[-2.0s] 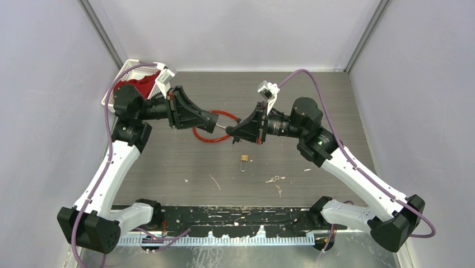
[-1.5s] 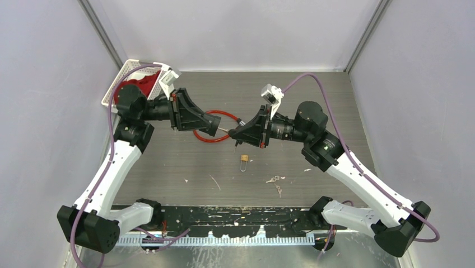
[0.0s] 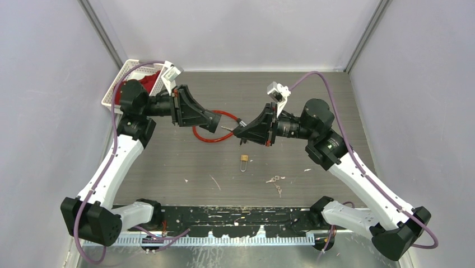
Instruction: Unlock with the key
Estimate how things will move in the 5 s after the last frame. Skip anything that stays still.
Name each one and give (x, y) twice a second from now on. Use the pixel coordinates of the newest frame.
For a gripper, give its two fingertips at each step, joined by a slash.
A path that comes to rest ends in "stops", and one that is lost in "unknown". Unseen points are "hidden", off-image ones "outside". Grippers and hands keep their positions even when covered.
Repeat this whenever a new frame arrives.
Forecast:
black padlock: (211, 122) (211, 121) (211, 121) (210, 121) (210, 120) (210, 121) (210, 122) (207, 125) (205, 130) (211, 134) (213, 130)
black-headed keys: (237, 133) (235, 132) (234, 130) (233, 130) (231, 129) (228, 129) (223, 129) (220, 132) (218, 141) (223, 143) (226, 140)
robot's left gripper: (213, 117)/(212, 120) (213, 117)/(211, 119) (213, 117)/(211, 119) (213, 117)/(212, 119) (212, 116)/(211, 118) (212, 117)/(211, 120) (212, 118)/(211, 121) (209, 122)/(208, 126) (208, 125)/(205, 130) (213, 128)/(211, 132) (214, 124)/(213, 127)
robot's right gripper: (237, 133)/(237, 132) (235, 131)/(235, 130) (234, 128)/(234, 128) (233, 128)/(233, 127) (230, 128)/(230, 128) (227, 129)/(228, 128) (220, 128)/(221, 128) (216, 133)/(216, 132) (213, 137)/(213, 137) (223, 131)/(224, 122) (218, 135)/(222, 126)

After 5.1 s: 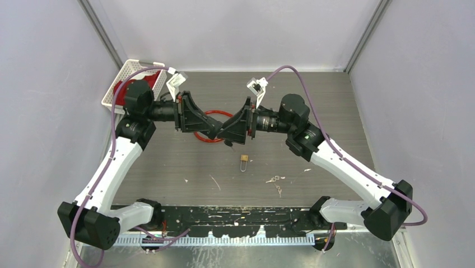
black padlock: (213, 129) (214, 127) (213, 128) (232, 128) (254, 129) (269, 130) stops
black-headed keys: (226, 140) (229, 145) (227, 145) (243, 143) (261, 141) (274, 141) stops
robot's left gripper: (214, 123)/(214, 126) (214, 121)/(214, 124) (214, 122)/(214, 125) (204, 111)/(204, 121) (194, 116)/(203, 125) (178, 123)/(191, 130) (178, 124)/(191, 132) stops
robot's right gripper: (217, 135)/(221, 126) (210, 138)/(212, 134) (209, 134)/(211, 131) (220, 137)/(223, 135) (250, 123)/(255, 123) (268, 135)/(274, 137) (267, 133)/(277, 137) (273, 121)/(290, 125) (266, 150)/(281, 151) (270, 178)/(283, 180) (270, 185)/(282, 187)

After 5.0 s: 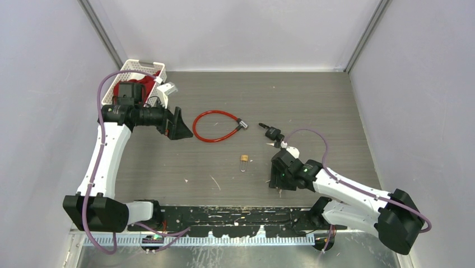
small silver keys: (277, 187) (276, 187) (271, 183) (251, 170) (233, 150) (223, 150) (221, 150) (219, 150) stops
robot's left gripper: (181, 124)/(193, 134) (181, 124)/(193, 134) (181, 124)/(193, 134) (192, 137)/(198, 149) (207, 151)/(212, 157) (214, 146)/(217, 148) (215, 147)/(216, 148) stops
robot's right gripper: (271, 185)/(282, 187) (273, 187)/(280, 188) (273, 185)/(273, 185) (252, 168)/(252, 168) (234, 149)/(234, 148) (223, 147)/(223, 147) (222, 149)/(222, 149) (222, 148)/(222, 148) (215, 151)/(225, 145) (216, 149)/(220, 147) (217, 151)/(219, 150)

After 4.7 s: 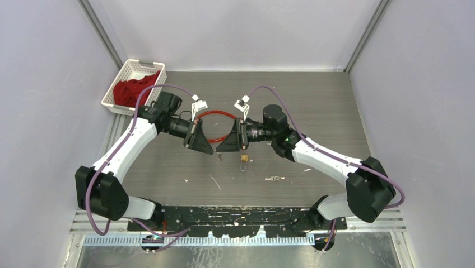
small silver keys: (218, 155) (217, 151) (230, 145) (252, 138) (276, 137) (283, 138) stops
robot's left gripper: (214, 152)/(214, 152) (214, 149)/(214, 150) (214, 148)/(215, 149) (215, 149)/(220, 157) (234, 154)/(241, 165) (236, 156)/(248, 165) (242, 155)/(247, 160) (241, 159)/(246, 168) (233, 156)/(243, 172) stops
robot's right gripper: (216, 149)/(219, 148) (217, 150)/(218, 149) (217, 149)/(218, 149) (248, 140)/(248, 140) (282, 138)/(283, 138) (286, 138)/(286, 138) (286, 138)/(286, 138) (286, 138)/(286, 138) stops

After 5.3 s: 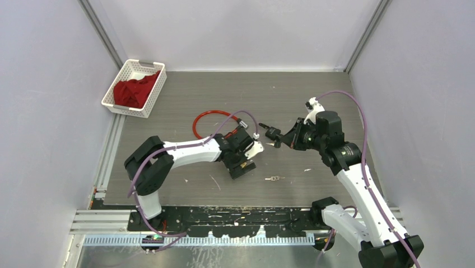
small silver keys: (281, 139) (281, 140) (281, 141) (281, 141) (281, 141) (280, 141) (276, 140) (266, 139) (254, 138) (238, 138) (232, 141)
small brass padlock: hidden hidden hidden hidden (237, 166) (235, 162) (226, 151) hidden (213, 154) (213, 144) (212, 134)
robot's left gripper: (227, 155)/(237, 174) (225, 153)/(234, 171) (230, 155)/(237, 172) (240, 159)/(243, 173) (242, 161)/(244, 170) (242, 161)/(243, 164) (235, 140)/(236, 145) (218, 145)/(216, 151) (218, 152)/(215, 158) (216, 138)/(214, 144) (215, 130)/(214, 136)
robot's right gripper: (282, 139)/(282, 139) (282, 139)/(283, 139) (282, 140)/(282, 140) (282, 140)/(283, 140) (283, 141)/(283, 141) (283, 140)/(283, 140) (278, 139)/(279, 139) (269, 139)/(269, 139) (258, 140)/(258, 140) (240, 137)/(240, 137) (232, 140)/(233, 140)

